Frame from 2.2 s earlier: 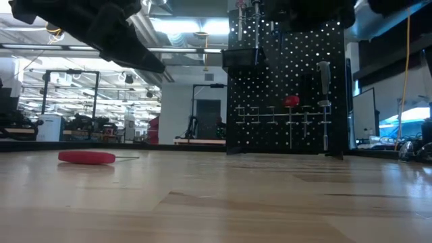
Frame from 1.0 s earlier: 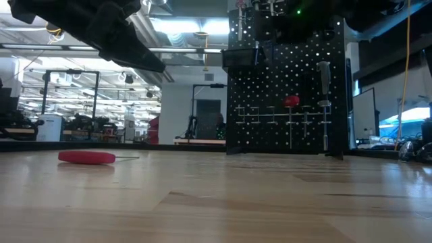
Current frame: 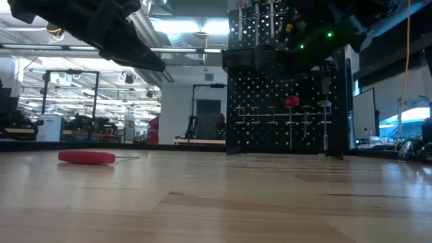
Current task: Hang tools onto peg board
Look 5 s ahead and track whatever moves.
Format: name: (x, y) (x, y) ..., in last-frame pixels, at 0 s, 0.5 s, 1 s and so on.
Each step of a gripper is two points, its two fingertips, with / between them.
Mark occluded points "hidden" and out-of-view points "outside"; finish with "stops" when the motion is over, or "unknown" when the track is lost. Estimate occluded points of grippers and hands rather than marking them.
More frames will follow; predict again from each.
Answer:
large red T-handle hex key: (93, 157) (93, 157) (93, 157) (93, 157) (94, 157) (100, 150) (112, 111) (124, 73) (131, 52) (135, 42) (141, 34)
blue T-handle hex key: (271, 93) (272, 111) stops
robot's left gripper: (163, 68)/(163, 66) (163, 67)/(163, 66) (163, 67)/(163, 66) (139, 93)/(132, 90) (86, 145)/(61, 147) (92, 157)/(75, 159) (88, 152)/(80, 152) (105, 84)/(95, 77) (115, 61)/(105, 52) (115, 58)/(104, 48) (125, 43)/(115, 31)
robot's right gripper: (275, 69)/(277, 69) (268, 81)/(273, 81) (264, 59)/(276, 62) outside/(266, 6) (268, 2)/(271, 15) (267, 5)/(271, 16) (267, 4)/(271, 16) outside outside (153, 16)/(153, 4) (144, 14)/(145, 1)

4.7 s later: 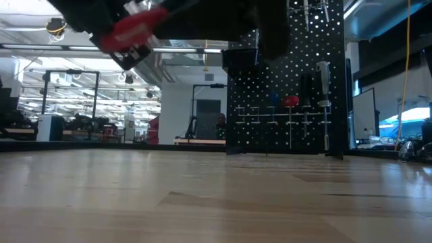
large red T-handle hex key: (137, 38) (143, 32) (163, 23) (201, 11) (268, 38) (281, 71) (277, 80) (283, 63) (284, 65) (285, 66) (286, 71)
robot's left gripper: (120, 51)/(110, 41) (133, 40)/(124, 27) (134, 38)/(125, 25) (149, 54)/(134, 32) (141, 61)/(132, 47) (143, 67)/(135, 52) (142, 69)/(134, 54) (141, 73)/(132, 58) stops
robot's right gripper: (152, 20)/(152, 8) (139, 14)/(141, 2) (145, 14)/(146, 10) outside (269, 1)/(273, 1) (281, 41)/(286, 43) (278, 55)/(283, 57) (281, 38)/(286, 39) (286, 37)/(291, 38) (282, 44)/(287, 44) (283, 45)/(289, 45)

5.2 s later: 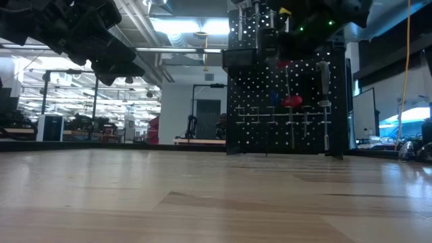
large red T-handle hex key: (286, 74) (283, 76) (284, 76) (284, 83) (283, 90) (284, 92) (288, 102) (289, 105) stops
robot's right gripper: (282, 49)/(287, 49) (280, 51)/(285, 51) (280, 51)/(286, 51) (278, 62)/(283, 61) (276, 65)/(281, 65) (281, 71)/(286, 70) (277, 79)/(286, 79) (268, 67)/(282, 66) (259, 48)/(273, 47) (318, 92)/(327, 86) (318, 88)/(319, 87)

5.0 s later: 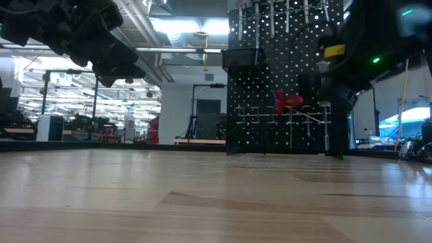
large red T-handle hex key: (289, 107) (289, 107) (289, 107) (289, 107) (289, 107) (289, 107) (289, 108) (288, 107) (285, 106) (282, 103) (276, 96)
robot's right gripper: (318, 88)/(319, 87) (320, 111)/(320, 111) (309, 124)/(309, 123) (300, 107)/(300, 106) (282, 83)/(287, 77) (280, 89)/(285, 83) (277, 91)/(282, 86) (277, 88)/(278, 86) (272, 83)/(275, 82) (271, 82)/(273, 81) (269, 73)/(272, 72)

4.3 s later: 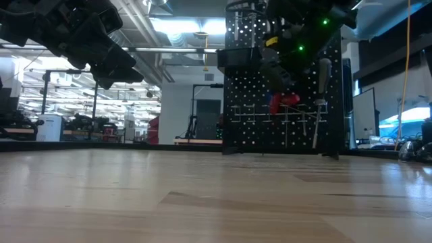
large red T-handle hex key: (284, 106) (278, 99) (272, 92) (269, 86) (267, 76) (264, 69) (264, 65) (262, 51) (260, 28) (260, 20) hidden
blue T-handle hex key: (268, 112) (267, 111) (266, 110) (265, 110) (263, 108) (259, 106) (257, 106) (256, 108) stops
small red T-handle hex key: (288, 110) (287, 109) (285, 108) (284, 108) (282, 105) (278, 102) (276, 104) (275, 107) stops
robot's left gripper: (141, 78)/(134, 65) (141, 78)/(134, 66) (141, 78)/(134, 66) (140, 81)/(132, 69) (140, 81)/(132, 69) (140, 81)/(132, 69) (140, 81)/(132, 69) (140, 81)/(132, 69) (146, 69)/(138, 56) (173, 14)/outside outside
robot's right gripper: (271, 84)/(274, 83) (270, 78)/(272, 76) (263, 67)/(266, 66) (262, 61)/(266, 60) (260, 53)/(263, 52) (259, 38)/(262, 37) (257, 36)/(260, 35) (255, 25)/(259, 25) outside outside outside

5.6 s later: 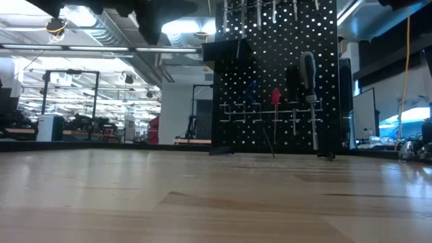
large red T-handle hex key: (209, 1) (196, 1) hidden (177, 3) (169, 8) (169, 8) (168, 8) (172, 5) (231, 6) (263, 39) (258, 58)
robot's left gripper: (194, 9)/outside outside outside (174, 29)/(174, 29) (171, 41)/(170, 41) (171, 43)/(171, 43) (171, 43)/(171, 43) (171, 43)/(170, 42) (160, 51)/(152, 41) (144, 81)/(137, 74) (146, 75)/(139, 68)
robot's right gripper: outside outside outside outside outside outside outside outside outside (261, 12)/(266, 14) (255, 34)/(260, 34)

